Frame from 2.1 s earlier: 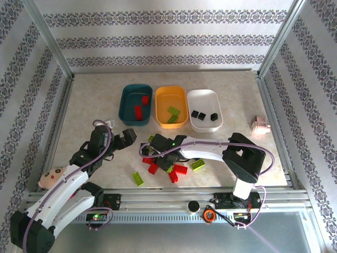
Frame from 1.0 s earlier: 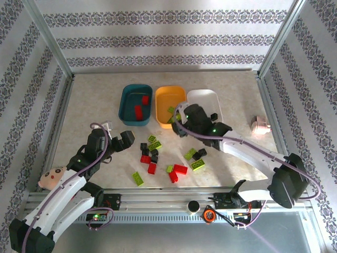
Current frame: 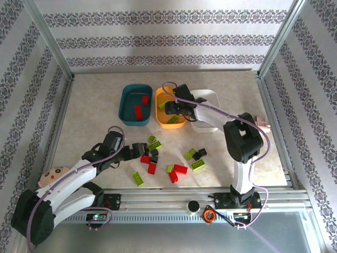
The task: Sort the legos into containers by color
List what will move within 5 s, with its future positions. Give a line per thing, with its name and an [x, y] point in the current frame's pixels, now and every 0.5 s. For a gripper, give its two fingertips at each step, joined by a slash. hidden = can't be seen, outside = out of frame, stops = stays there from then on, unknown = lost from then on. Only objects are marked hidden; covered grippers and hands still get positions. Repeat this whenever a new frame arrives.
long green brick: [138, 179] [138, 179] [140, 179] [143, 179] [144, 179] hidden hidden hidden hidden hidden [167, 106]
robot's left gripper: [126, 153]/[141, 150] [123, 176]/[139, 174] [133, 176]/[145, 177] [140, 178]/[154, 180] [140, 178]/[152, 181] [142, 177]/[148, 179] [138, 134]/[143, 134] [165, 104]/[172, 105] [161, 104]/[175, 103] [142, 133]/[157, 132] [137, 137]/[152, 136]
robot's right gripper: [168, 109]/[180, 108] [169, 118]/[181, 117] [171, 120]/[184, 119] [173, 121]/[185, 120] [173, 121]/[185, 119] [173, 121]/[185, 120] [177, 120]/[190, 119] [185, 129]/[198, 128] [190, 139]/[203, 139] [196, 147]/[210, 149] [204, 147]/[214, 150]

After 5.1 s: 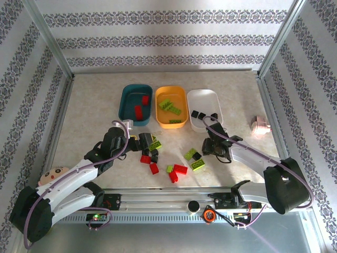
small black brick: [205, 152] hidden hidden hidden hidden hidden [197, 112] stops
small green brick: [152, 139] [152, 139] [152, 139] [152, 139] [152, 139] hidden hidden hidden hidden [166, 109] [167, 114]
small black brick: [197, 157] [196, 158] [192, 161] stops
robot's left gripper: [137, 137]/[151, 136] [136, 139]/[150, 138] [132, 138]/[147, 137] [131, 141]/[145, 140] [130, 145]/[144, 143] [141, 147]/[155, 149] [147, 132]/[161, 135] [149, 136]/[157, 138] [153, 128]/[159, 129] [162, 102]/[169, 102] [158, 104]/[174, 103]
robot's right gripper: [207, 147]/[216, 149] [202, 150]/[213, 153] [204, 144]/[209, 145] [198, 109]/[203, 110] [195, 105]/[206, 109] [192, 120]/[204, 122] [193, 120]/[204, 123] [195, 118]/[207, 120] [197, 121]/[209, 123] [200, 131]/[212, 133] [191, 147]/[203, 147]

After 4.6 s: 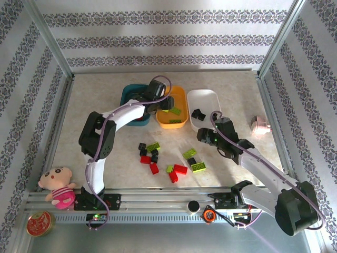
small green brick: [166, 109] [167, 115] stops
long green brick: [190, 153] [190, 153] [190, 153] [190, 153] hidden hidden hidden [178, 117] stops
robot's left gripper: [162, 103]/[171, 103] [156, 106]/[172, 104] [142, 127]/[157, 126] [138, 130]/[153, 128] [133, 132]/[149, 130] [128, 138]/[144, 136] [126, 142]/[142, 140] [133, 148]/[146, 147] [139, 152]/[150, 153] [141, 152]/[146, 152] [154, 122]/[159, 122]
robot's right gripper: [200, 133]/[212, 136] [188, 150]/[202, 149] [181, 152]/[198, 147] [182, 155]/[195, 150] [181, 147]/[190, 144] [169, 113]/[178, 111] [167, 108]/[182, 106] [176, 129]/[192, 127] [180, 128]/[195, 127] [181, 128]/[196, 127] [187, 130]/[203, 129]

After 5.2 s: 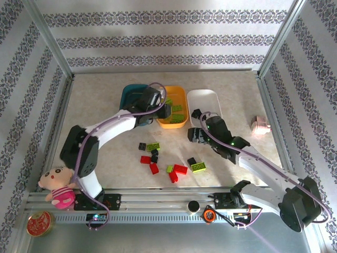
red brick: [154, 169] [154, 169] [154, 169] [154, 169] hidden hidden hidden [135, 109] [130, 111] [127, 114] [127, 114]
robot's left gripper: [164, 111]/[169, 111] [193, 101]/[198, 101] [188, 101]/[201, 101] [140, 117]/[156, 116] [111, 140]/[128, 137] [109, 141]/[126, 138] [109, 142]/[127, 138] [112, 142]/[129, 139] [117, 145]/[134, 143] [137, 161]/[151, 164] [141, 159]/[153, 162]
robot's right gripper: [191, 131]/[207, 131] [197, 137]/[213, 137] [196, 139]/[212, 139] [170, 149]/[183, 145] [152, 171]/[162, 162] [150, 173]/[158, 165] [155, 167]/[158, 163] [140, 121]/[144, 119] [131, 105]/[142, 103] [145, 112]/[157, 110] [152, 115]/[165, 113]

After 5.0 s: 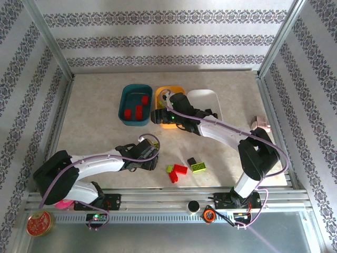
robot's left gripper: [140, 159]/[153, 162] [142, 158]/[152, 161] [142, 153]/[149, 155] [132, 107]/[139, 106] [126, 101]/[139, 96] [116, 117]/[131, 110] [112, 130]/[127, 123] [112, 132]/[127, 125] [119, 135]/[133, 129] stops
robot's right gripper: [152, 115]/[165, 113] [153, 114]/[166, 112] [157, 115]/[170, 113] [166, 123]/[178, 122] [160, 140]/[173, 136] [149, 155]/[162, 150] [151, 158]/[160, 153] [155, 157]/[161, 154] [174, 136]/[179, 134] [197, 111]/[204, 113] [185, 111]/[200, 113]

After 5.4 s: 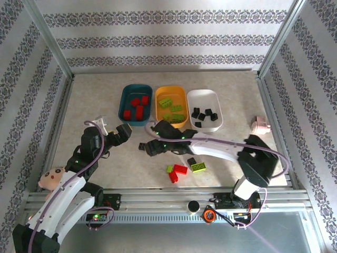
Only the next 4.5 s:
robot's left gripper: [115, 132]/[129, 126] [114, 133]/[128, 128] [114, 133]/[128, 128] [116, 134]/[131, 128] [117, 134]/[132, 128] [122, 135]/[136, 131] [145, 139]/[160, 145] [147, 139]/[160, 147] [152, 144]/[158, 148] [165, 120]/[171, 122]
robot's right gripper: [149, 147]/[163, 142] [149, 155]/[160, 150] [150, 151]/[155, 149] [178, 125]/[183, 125] [205, 108]/[211, 110] [200, 103]/[213, 108] [194, 113]/[208, 116] [196, 112]/[210, 115] [198, 110]/[212, 114] [200, 116]/[215, 120]

